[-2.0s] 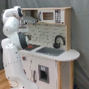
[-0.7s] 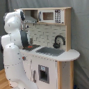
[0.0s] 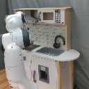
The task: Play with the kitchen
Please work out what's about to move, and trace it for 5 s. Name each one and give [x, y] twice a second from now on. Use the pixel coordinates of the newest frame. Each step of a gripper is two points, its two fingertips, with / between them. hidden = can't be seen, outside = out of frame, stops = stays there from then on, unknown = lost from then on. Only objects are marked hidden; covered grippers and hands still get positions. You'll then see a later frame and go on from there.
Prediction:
small steel pot: [29, 44] [29, 46] [29, 48] hidden hidden hidden hidden hidden [48, 42] [50, 46] [52, 48]
gripper: [24, 44]/[24, 44] [25, 47]/[25, 47] [25, 49]/[25, 49] [26, 50]/[26, 50] [27, 51]/[27, 51] [28, 51]/[28, 51] [31, 48]/[31, 48] [37, 46]/[37, 46] [43, 46]/[43, 46] [46, 48]/[46, 48] [47, 51]/[47, 51]

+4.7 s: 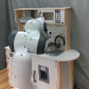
small steel pot: [51, 47] [52, 49] [52, 50] [52, 51] [52, 51] [52, 51] [51, 51] [51, 51] [50, 51] [50, 51] [49, 51]
gripper: [46, 49]/[46, 49] [47, 51]/[47, 51] [48, 52]/[48, 52] [47, 53]/[47, 53] [47, 54]/[46, 54] [48, 53]/[44, 55] [46, 54]/[46, 54] [46, 54]/[46, 54] [47, 53]/[43, 56] stops

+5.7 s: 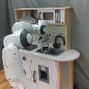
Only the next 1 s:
gripper: [47, 48]/[43, 51] [44, 44]/[41, 47] [39, 41]/[35, 43]

